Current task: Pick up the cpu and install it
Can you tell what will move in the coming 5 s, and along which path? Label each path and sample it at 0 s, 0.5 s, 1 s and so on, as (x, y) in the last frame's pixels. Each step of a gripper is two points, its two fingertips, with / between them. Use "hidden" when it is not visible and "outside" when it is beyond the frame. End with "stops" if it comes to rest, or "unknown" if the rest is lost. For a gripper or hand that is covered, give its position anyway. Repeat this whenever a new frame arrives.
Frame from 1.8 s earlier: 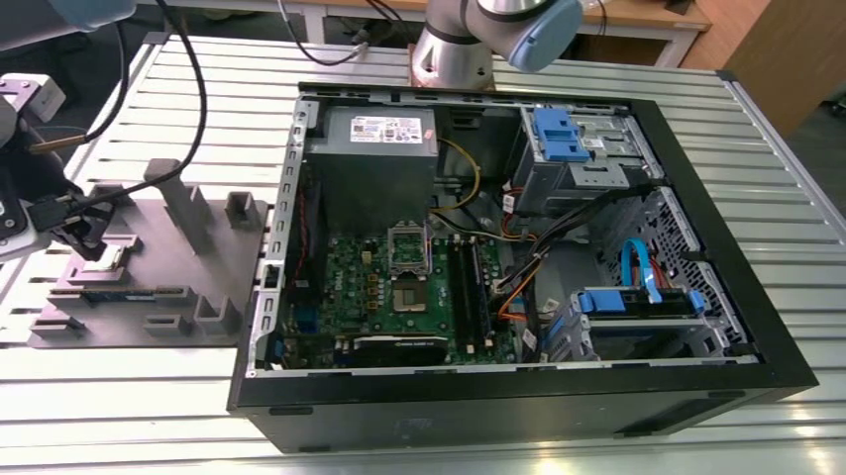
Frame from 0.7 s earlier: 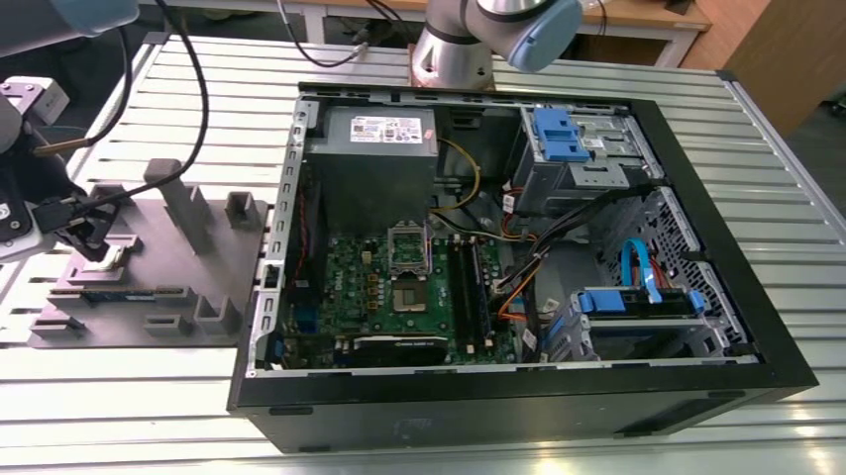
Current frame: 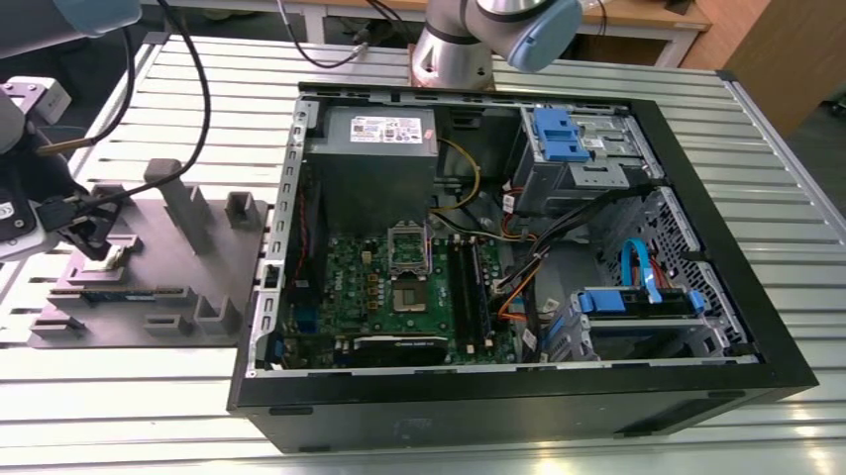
gripper: (109, 265)/(109, 265) (110, 266)/(109, 266) (110, 266)/(109, 266) (110, 266)/(108, 266) (119, 266)/(99, 266) (128, 265)/(89, 265) (130, 265)/(86, 265) stops

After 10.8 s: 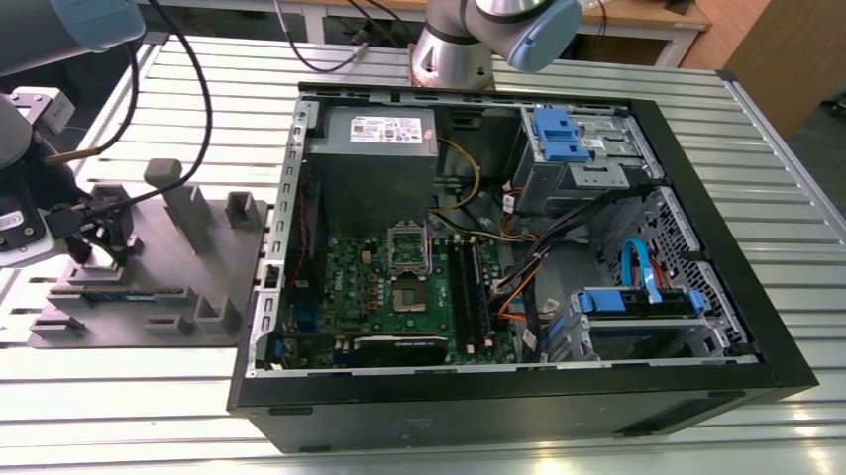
silver square CPU chip: (102, 257) (99, 254) (96, 251) (95, 250) (95, 249) (95, 249) (92, 246) (89, 243) (86, 241) (83, 238) (78, 233)
gripper: (129, 268)/(96, 268) (126, 265)/(92, 265) (124, 263)/(90, 263) (123, 262)/(89, 262) (123, 262)/(89, 262) (123, 262)/(89, 262) (123, 262)/(89, 262) (122, 261)/(88, 261) (118, 257)/(83, 256) (112, 249)/(76, 249) (105, 242)/(68, 242)

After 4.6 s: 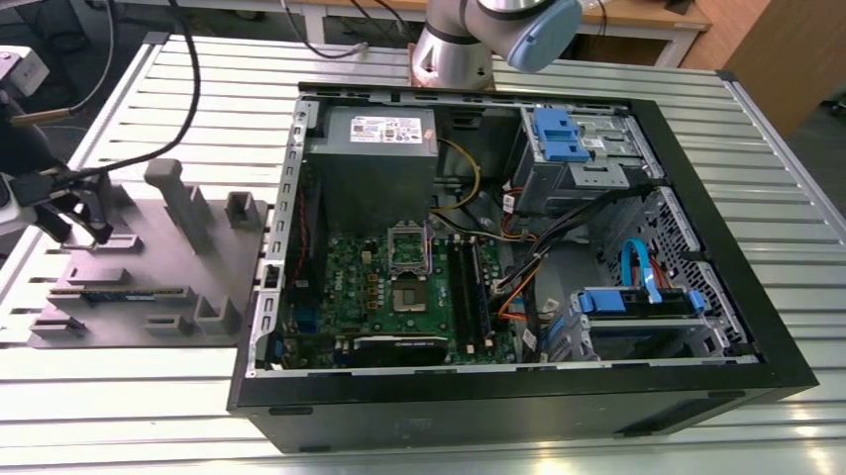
silver square CPU chip: (82, 237) (76, 231) (71, 225) (67, 221) (64, 218) (59, 211) (50, 203) (42, 195) (35, 186) (30, 181) (26, 178)
gripper: (111, 248)/(75, 248) (103, 241)/(67, 240) (97, 234)/(60, 233) (97, 234)/(59, 233) (95, 231)/(57, 231) (89, 224)/(50, 224) (82, 216)/(42, 215) (74, 207)/(33, 207) (68, 200)/(26, 199) (64, 195)/(21, 195) (60, 191)/(17, 191)

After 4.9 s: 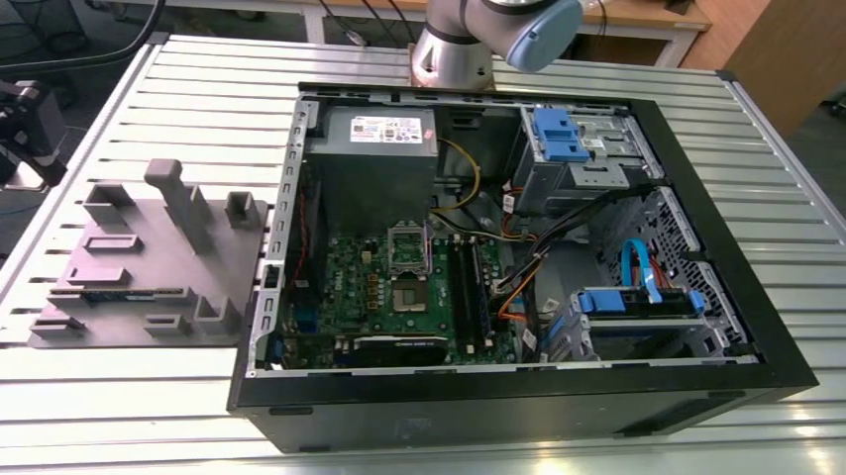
silver square CPU chip: (26, 178) (25, 176) (24, 175) (17, 167) (10, 158) (6, 152) (3, 146) (3, 141) (17, 141) (31, 141) (46, 141)
gripper: (61, 192)/(18, 192) (60, 191)/(17, 191) (60, 190)/(17, 190) (53, 183)/(10, 183) (43, 171)/outside (33, 158)/outside (31, 155)/outside (32, 155)/outside (45, 155)/outside (61, 155)/(15, 154) (80, 155)/(33, 155)

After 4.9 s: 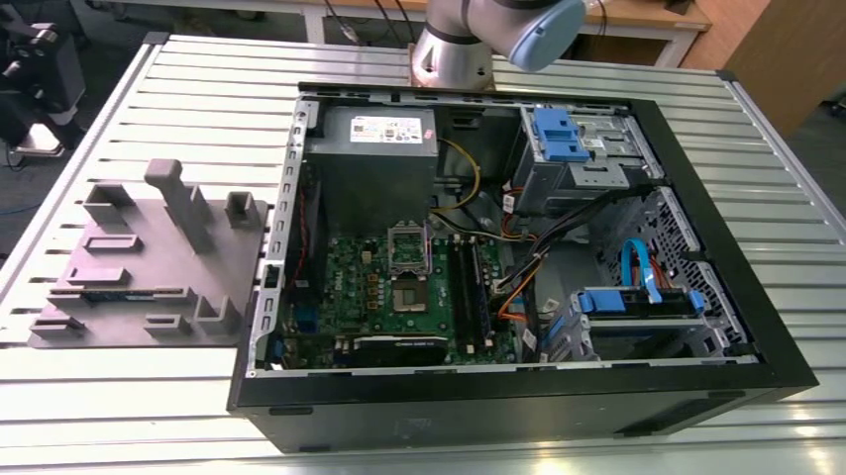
silver square CPU chip: (42, 141) (61, 142) (81, 142) (99, 142) (118, 143) (137, 144) (157, 145) (176, 146) (195, 146) (213, 147) (227, 148)
gripper: (76, 155)/(29, 154) (95, 155)/(48, 155) (113, 156)/(67, 155) (131, 156)/(85, 155) (150, 156)/(104, 155) (169, 156)/(124, 156) (188, 157)/(143, 156) (206, 157)/(161, 156) (224, 157)/(179, 157) (242, 158)/(197, 157) (260, 158)/(216, 157)

